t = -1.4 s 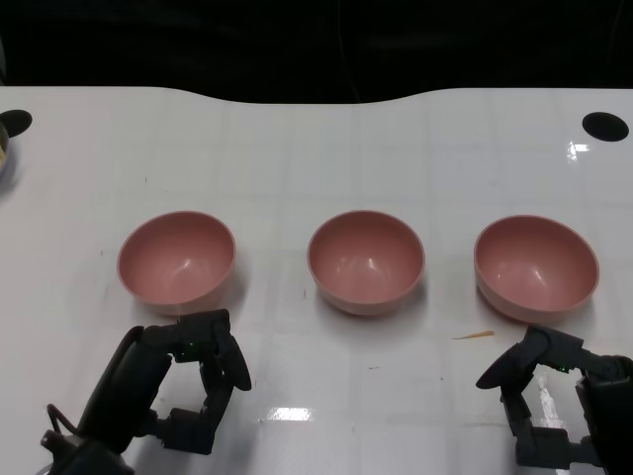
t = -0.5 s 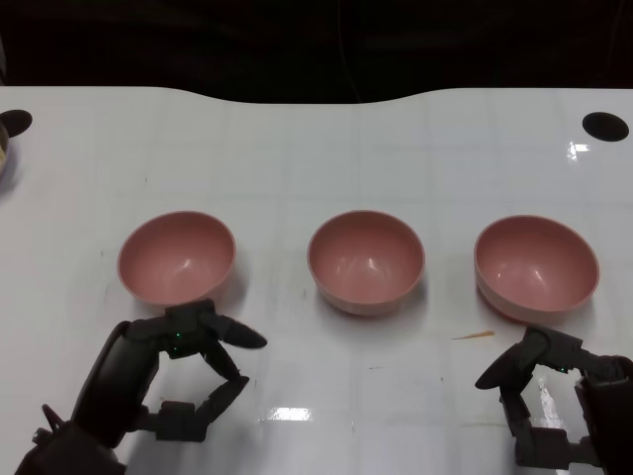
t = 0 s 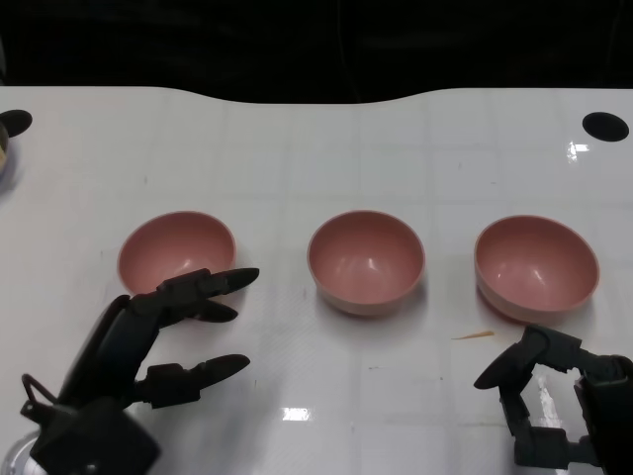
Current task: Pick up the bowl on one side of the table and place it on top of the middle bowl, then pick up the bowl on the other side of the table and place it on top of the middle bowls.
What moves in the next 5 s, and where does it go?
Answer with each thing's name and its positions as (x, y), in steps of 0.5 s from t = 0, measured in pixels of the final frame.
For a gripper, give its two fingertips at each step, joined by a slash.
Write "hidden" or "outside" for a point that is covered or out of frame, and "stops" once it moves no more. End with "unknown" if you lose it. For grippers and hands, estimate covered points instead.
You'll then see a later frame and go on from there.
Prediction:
pink bowl: (177, 263) (177, 263) (177, 263) (177, 263) (186, 244) (215, 212) (295, 188) (356, 213) (371, 249) (374, 260) (374, 260)
left gripper: (249, 360)/(259, 271) (228, 344)/(239, 276) (207, 329)/(218, 280) (186, 313)/(198, 285) (198, 294)/(209, 269) (229, 267)/(230, 242) (303, 253)/(296, 222) (351, 277)/(351, 247) (355, 303)/(389, 242) (348, 322)/(397, 212) (321, 326)/(354, 208)
right gripper: (503, 378)/(475, 386) (500, 381)/(471, 388) (496, 383)/(467, 390) (493, 386)/(463, 392) (492, 387)/(462, 394) (491, 387)/(461, 394) stops

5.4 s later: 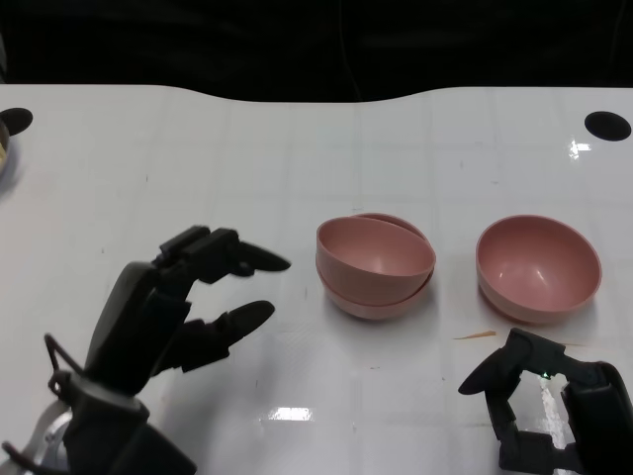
pink bowl: (536, 269) (536, 269) (536, 269) (536, 269) (528, 256) (508, 224) (479, 192) (411, 198) (379, 214) (379, 220) (372, 256)
left gripper: (274, 307)/(291, 265) (237, 332)/(257, 331) (216, 348)/(238, 371) (218, 351)/(242, 373) (219, 355)/(245, 377) (223, 358)/(248, 380) (226, 360)/(251, 382) stops
right gripper: (489, 384)/(459, 391) (499, 377)/(469, 371) (507, 363)/(488, 316) (515, 349)/(504, 250) (511, 332)/(492, 245) (485, 294)/(475, 237) (453, 259)/(450, 228) (400, 267)/(391, 229) (374, 280)/(356, 233) (376, 280)/(338, 215) (379, 294)/(341, 201)

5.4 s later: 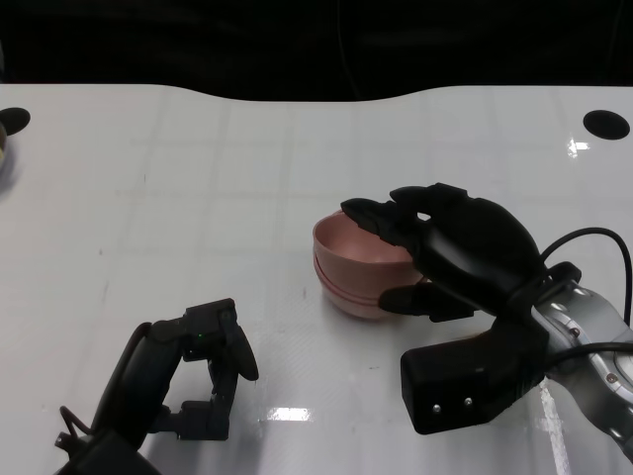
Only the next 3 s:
right gripper: (379, 302)/(341, 205) (386, 346)/(349, 251) (386, 360)/(347, 264) (387, 360)/(354, 260) (405, 361)/(381, 269) (447, 379)/(421, 334) (500, 398)/(464, 407)

